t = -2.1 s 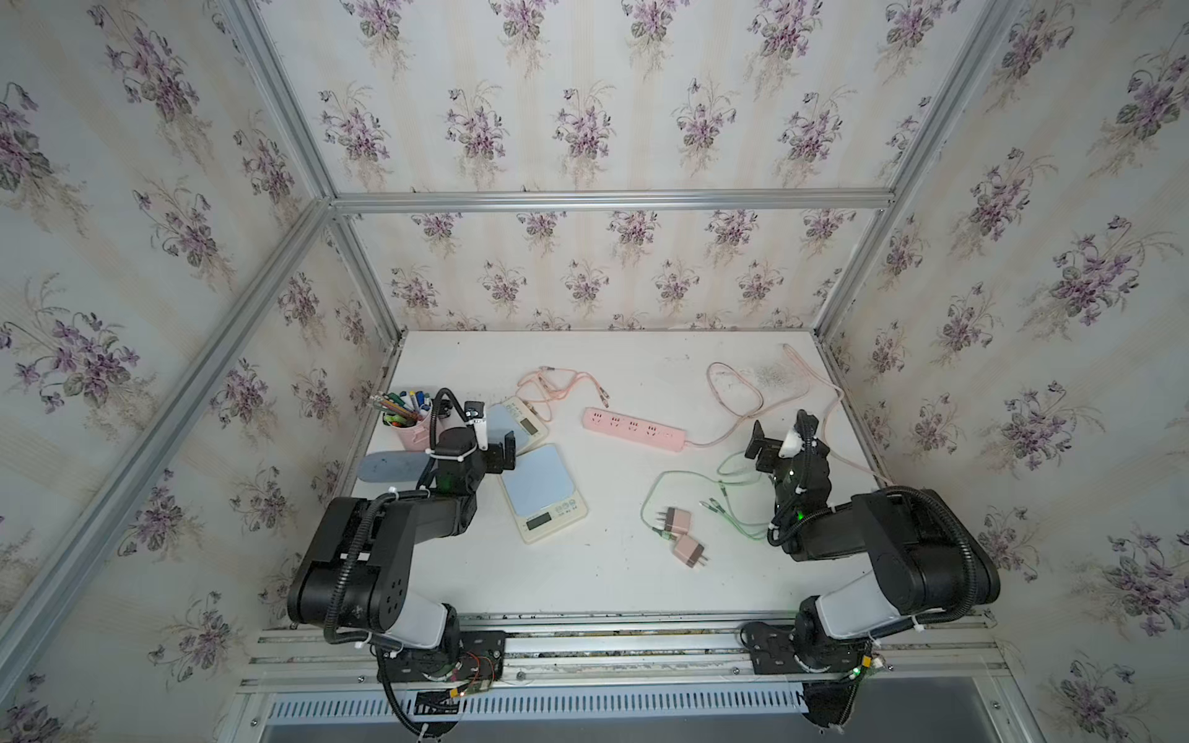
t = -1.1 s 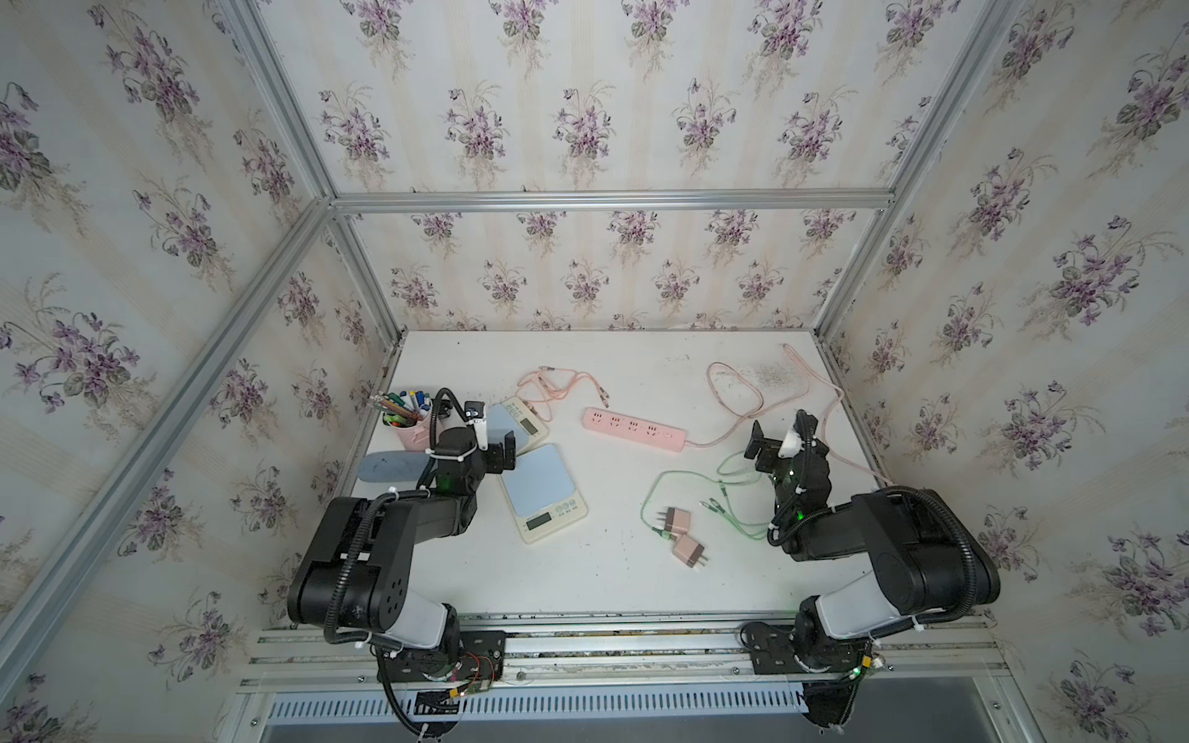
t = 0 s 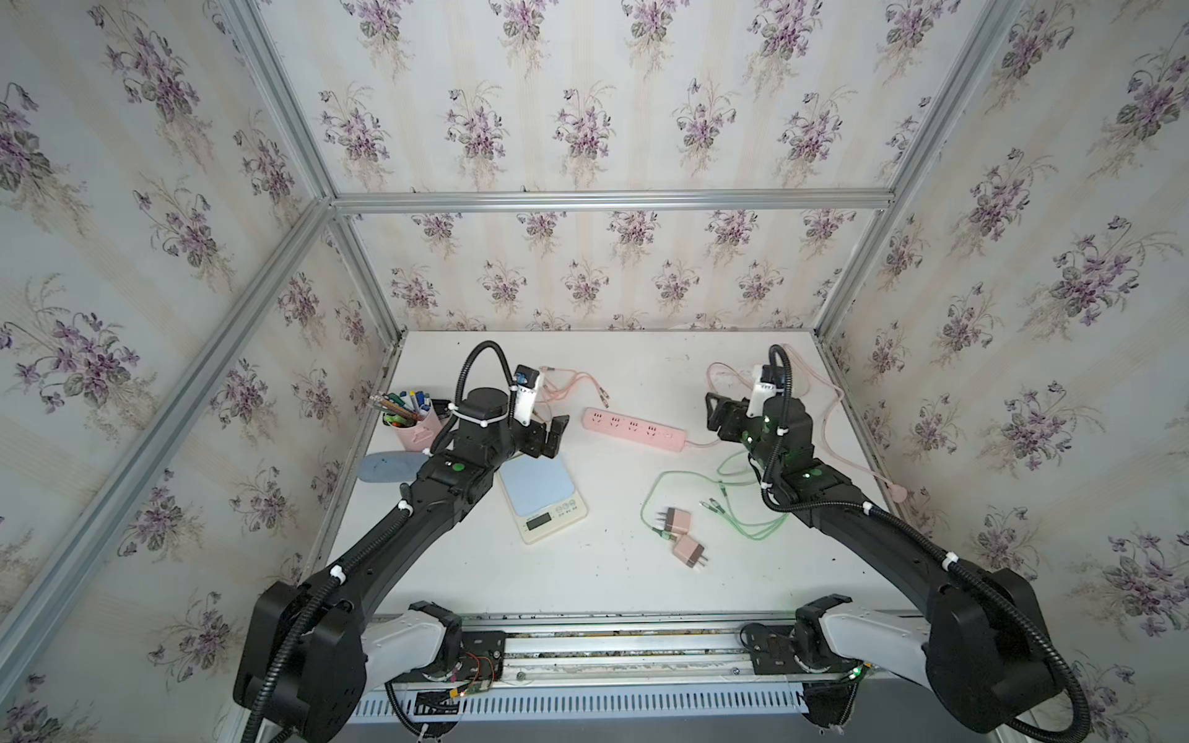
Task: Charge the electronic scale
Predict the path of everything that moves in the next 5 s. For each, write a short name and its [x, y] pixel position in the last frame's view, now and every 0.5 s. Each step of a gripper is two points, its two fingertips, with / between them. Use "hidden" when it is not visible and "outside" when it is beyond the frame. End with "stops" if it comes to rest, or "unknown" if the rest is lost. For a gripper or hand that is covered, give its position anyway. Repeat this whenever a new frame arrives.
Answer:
pink charger plug: [676, 520] [676, 520] [676, 520] [676, 520] [672, 498] [664, 463] [654, 445] [636, 419] [618, 393] [615, 392] [614, 404]
robot's left gripper: [525, 401]/[567, 419] [598, 466]/[624, 503] [673, 492]/[678, 522] [681, 509]/[681, 534] [673, 502]/[674, 519] [657, 455]/[664, 472] [654, 453]/[661, 471] [650, 445]/[659, 465] [597, 402]/[629, 425] [592, 409]/[614, 403] [592, 411]/[611, 401]
robot's right gripper: [711, 395]/[745, 401] [701, 481]/[723, 488] [713, 490]/[733, 500] [712, 499]/[731, 509] [711, 489]/[730, 503] [679, 444]/[693, 456] [665, 444]/[680, 453] [658, 452]/[660, 454] [636, 394]/[642, 392] [614, 397]/[619, 391] [615, 409]/[617, 402]

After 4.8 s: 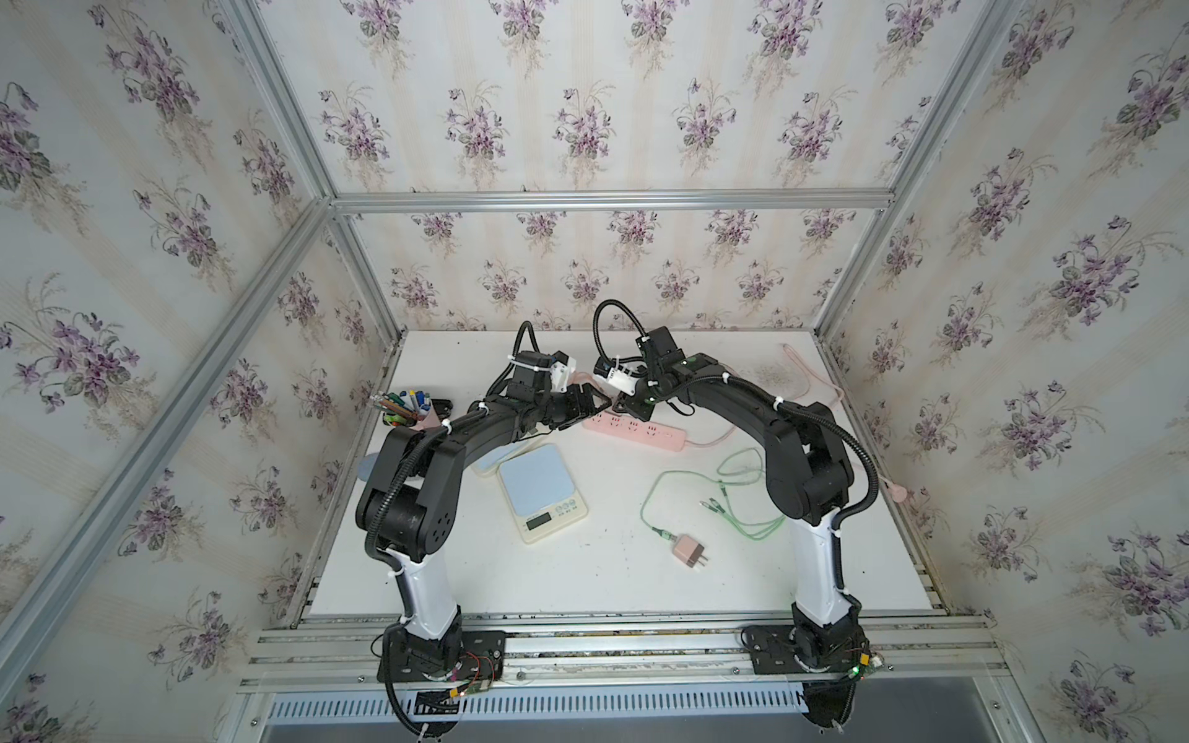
robot's left gripper: [591, 412]/[611, 403] [592, 413]/[610, 404] [592, 412]/[610, 403] [597, 409]/[614, 401] [597, 411]/[614, 404] [584, 391]/[608, 386] [575, 437]/[601, 439] [560, 430]/[587, 432] [553, 380]/[582, 380] [538, 387]/[564, 384] [552, 355]/[553, 355]
robot's right gripper: [616, 406]/[619, 400] [613, 409]/[615, 402] [617, 413]/[619, 406] [617, 416]/[620, 409] [616, 415]/[619, 409] [627, 369]/[646, 350] [673, 473]/[693, 467] [665, 500]/[686, 496] [608, 391]/[629, 387] [600, 405]/[620, 401] [620, 391]/[634, 390]

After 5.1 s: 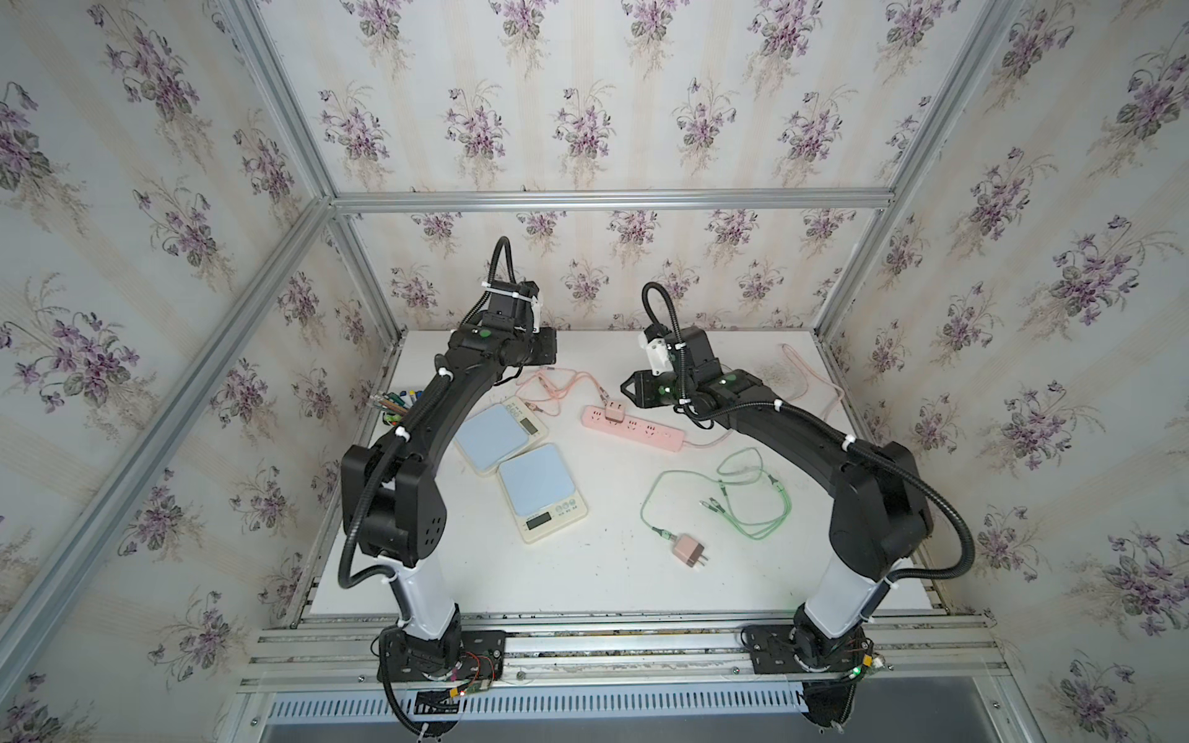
pink charging cable: [556, 390] [556, 390] [555, 389] [554, 386] [586, 384] [615, 383] [633, 386] [651, 388] [665, 390] [651, 394] [632, 399]
robot's left gripper: [548, 347]/[550, 347] [518, 371]/[545, 367] [501, 398]/[528, 391] [504, 393]/[531, 388] [529, 384]/[556, 394] [598, 399]/[615, 427] [640, 401]/[653, 427] [653, 410]/[658, 421] [655, 412]/[659, 420] stops
robot's right gripper: [625, 387]/[638, 386] [574, 389]/[597, 381] [534, 389]/[555, 380] [554, 370]/[555, 369] [586, 316]/[588, 315] [656, 349]/[657, 349] [677, 365]/[677, 365] [681, 368]/[682, 368] [694, 367]/[695, 367] [694, 368]/[695, 369] [695, 385]/[707, 392]

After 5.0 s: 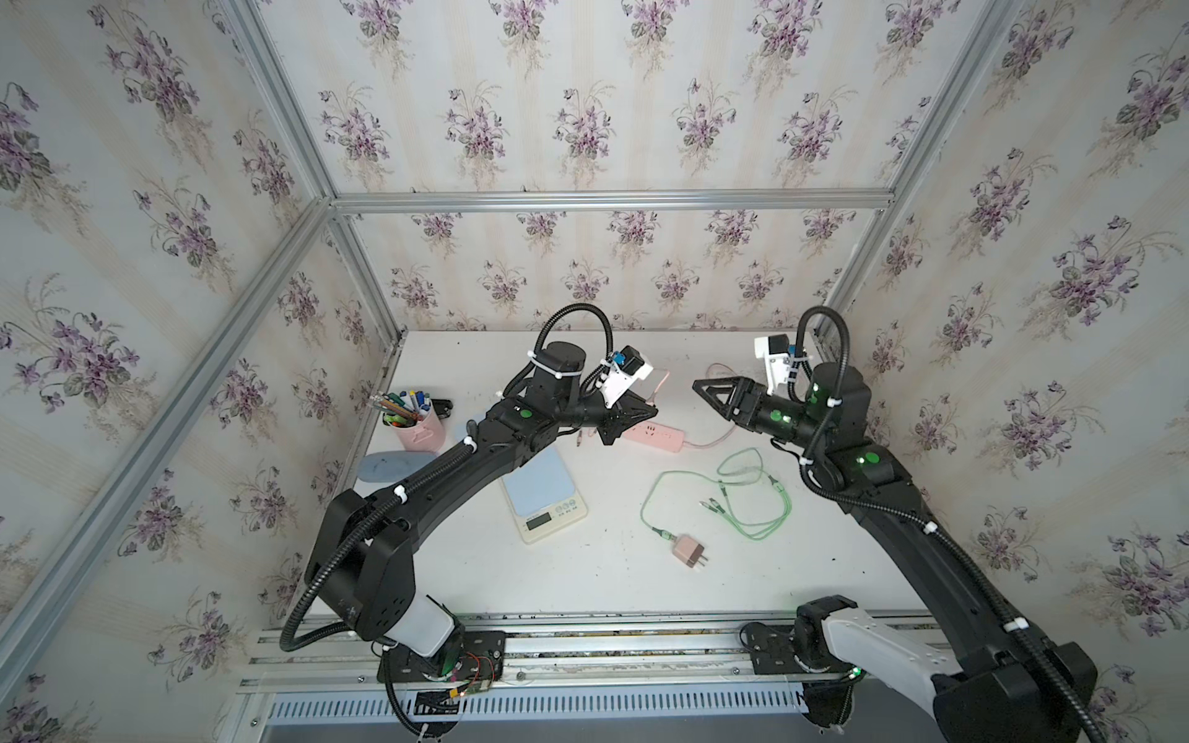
pink charger plug: hidden hidden hidden hidden [615, 411] [615, 411] [616, 420] [617, 443] stops
pink charging cable: [632, 399] [633, 401] [633, 401] [628, 395] [624, 386] [638, 385] [640, 401] [635, 423] stops
pink power strip: [633, 429] [633, 429] [633, 429] [633, 429] [633, 429] [633, 429] [634, 436] [636, 453] stops
robot's left gripper: [655, 409]/[656, 412] [658, 426]/[659, 428] [658, 431]/[659, 432] [632, 404]/[643, 420] [593, 352]/[609, 354] [595, 379]/[607, 378] [596, 407]/[608, 406] [589, 447]/[607, 447] [580, 424]/[602, 429] [606, 447]/[627, 457] [625, 446]/[626, 446]
robot's right gripper: [695, 385]/[707, 392] [657, 401]/[668, 398] [649, 413]/[653, 410] [662, 401]/[663, 401] [680, 283]/[681, 283] [773, 261]/[775, 261] [734, 309]/[736, 309] [684, 366]/[686, 366] stops

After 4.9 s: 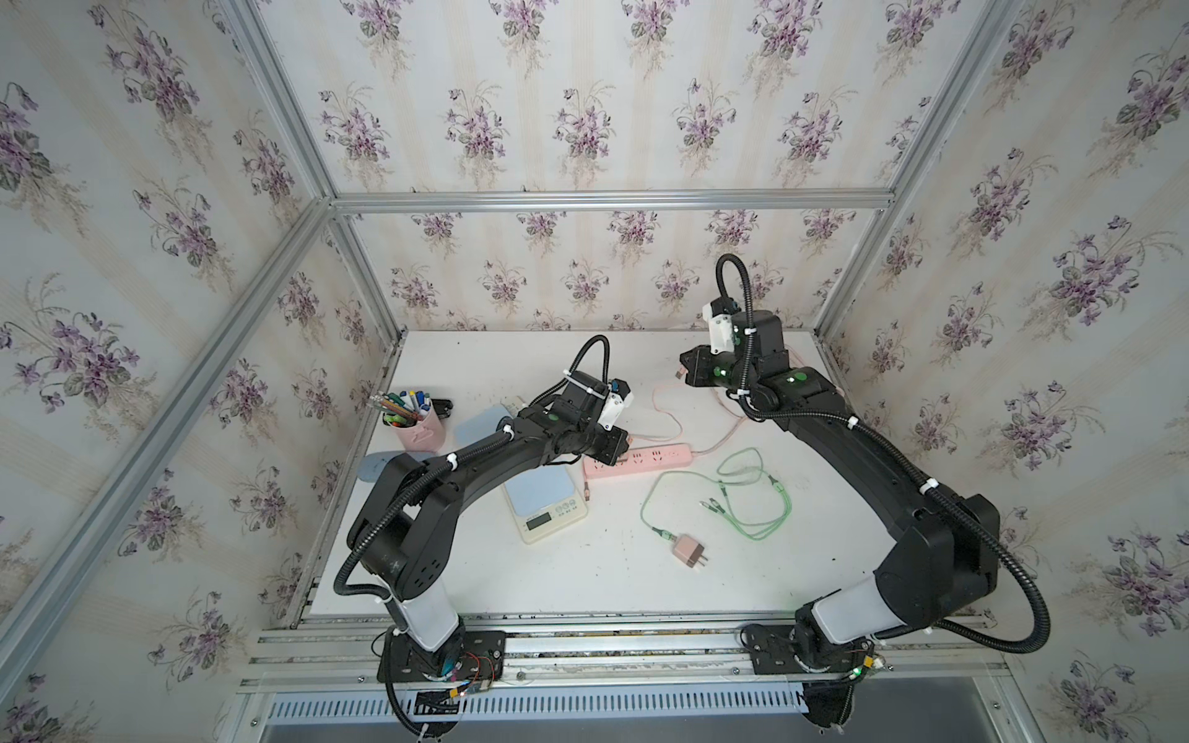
pink charging cable: [632, 425] [618, 402] [611, 402] stops
robot's left gripper: [624, 447]/[627, 448] [612, 402]/[612, 403] [576, 399]/[597, 401] [578, 449]/[596, 447] [600, 435]/[616, 445] [622, 415]/[632, 427] [626, 415]/[634, 426] [631, 422]/[633, 426] [631, 424]/[633, 428] [634, 428]/[636, 431] [610, 413]/[624, 429]
robot's right gripper: [683, 357]/[684, 357] [672, 353]/[673, 353] [623, 398]/[624, 398] [626, 423]/[628, 423] [620, 413]/[622, 413] [628, 415]/[629, 415] [633, 413]/[634, 413] [637, 409]/[639, 410] [633, 406]/[646, 413] [636, 422]/[641, 424] [633, 426]/[635, 427]

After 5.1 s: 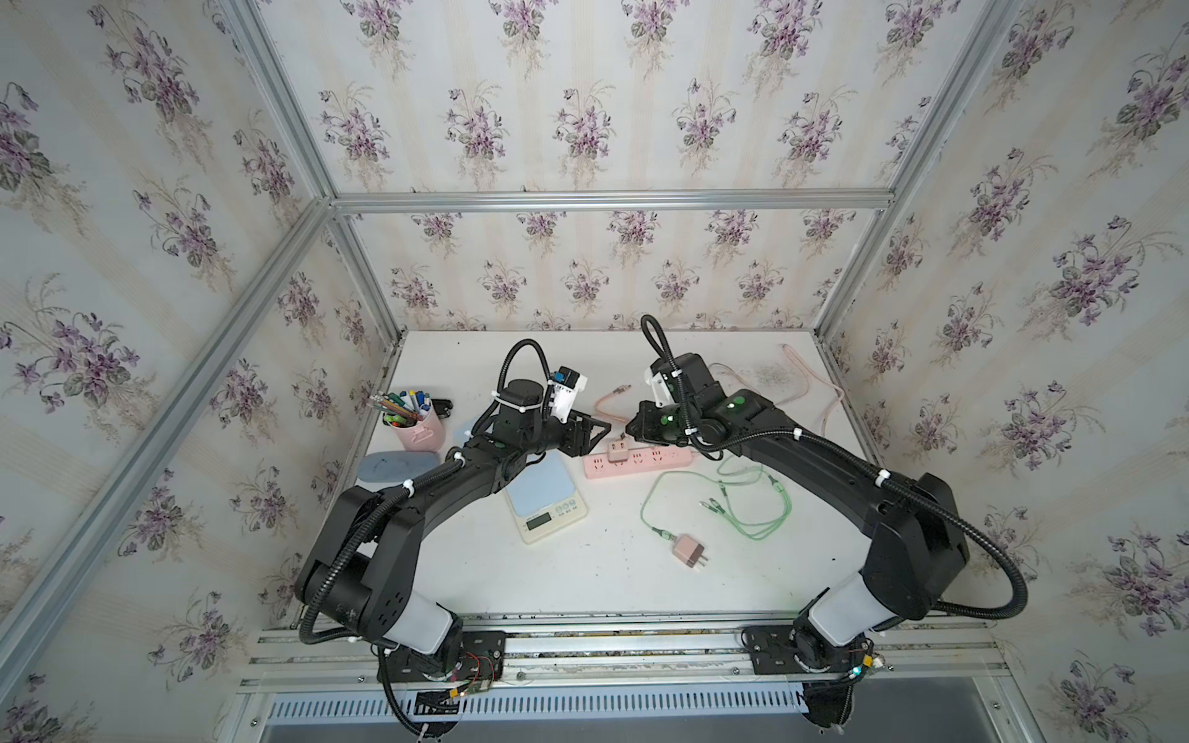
robot's left gripper: [592, 419]/[610, 428] [586, 440]/[604, 437] [589, 451]/[606, 446] stops

